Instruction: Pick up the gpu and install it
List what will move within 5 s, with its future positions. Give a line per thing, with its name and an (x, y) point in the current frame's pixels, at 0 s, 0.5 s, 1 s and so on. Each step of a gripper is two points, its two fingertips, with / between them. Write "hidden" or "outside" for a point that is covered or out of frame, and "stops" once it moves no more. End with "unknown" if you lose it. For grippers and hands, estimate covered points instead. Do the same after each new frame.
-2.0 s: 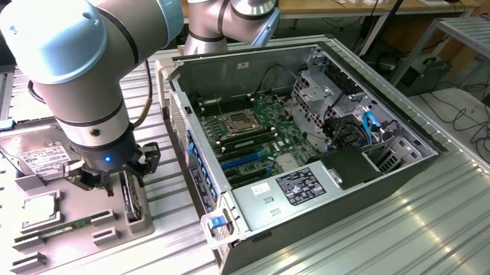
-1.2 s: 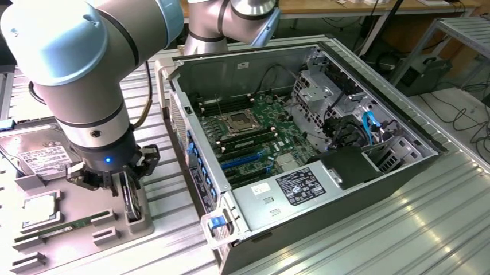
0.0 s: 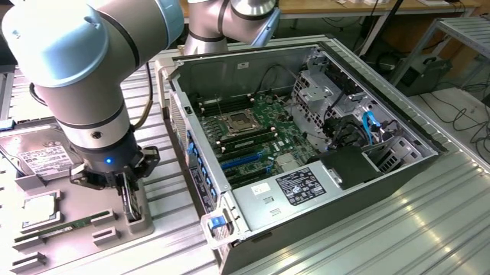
graphics card: (128, 190) (128, 190) (128, 190) (128, 190) (127, 189) (127, 187) (125, 184) (124, 181) (123, 178) (122, 176) (120, 172)
gripper: (135, 188)/(120, 192) (133, 189)/(122, 192) (133, 189)/(123, 192) (133, 189)/(123, 192) (133, 188)/(122, 191) (132, 186)/(121, 189) (131, 184)/(120, 187) (130, 181)/(119, 184) (129, 178)/(118, 181) (128, 176)/(117, 179) (128, 172)/(116, 175)

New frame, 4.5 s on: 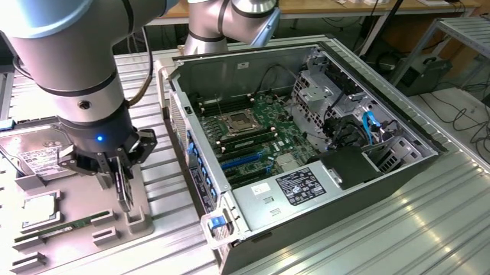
graphics card: (122, 176) (120, 172) (119, 168) (117, 164) (117, 163) (117, 163) (117, 162) stops
gripper: (128, 176)/(117, 179) (128, 172)/(116, 175) (127, 169)/(115, 172) (126, 165)/(114, 168) (126, 165)/(114, 168) (126, 164)/(114, 167) (125, 164)/(113, 167) stops

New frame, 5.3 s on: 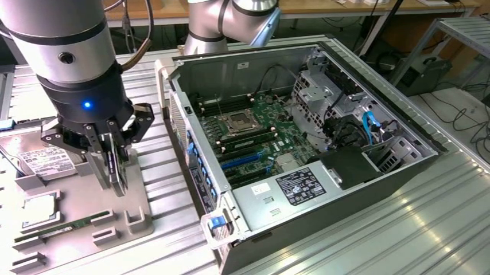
graphics card: (115, 156) (113, 152) (112, 150) (112, 148) (112, 148) (112, 147) stops
gripper: (123, 158)/(111, 161) (122, 155)/(109, 158) (121, 151)/(108, 154) (121, 151)/(108, 154) (121, 150)/(107, 153) (120, 150)/(107, 153) stops

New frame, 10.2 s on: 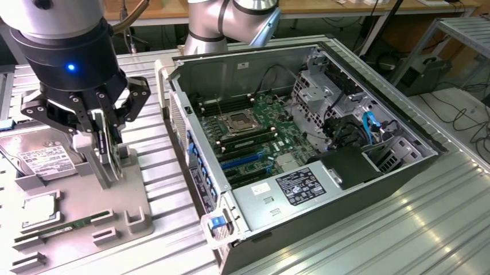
graphics card: (108, 137) (108, 136) (108, 135) (108, 134) (107, 133) (107, 132) (106, 131) (106, 130) stops

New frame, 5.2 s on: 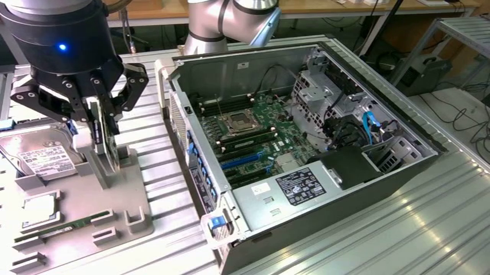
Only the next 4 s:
graphics card: (105, 127) (105, 126) (105, 125) (104, 124) (103, 123) (103, 120) (102, 118) stops
gripper: (114, 131)/(99, 134) (113, 131)/(99, 133) (113, 130)/(99, 133) (113, 129)/(98, 132) (112, 128)/(98, 131) (112, 125)/(97, 128) (111, 123)/(96, 126) stops

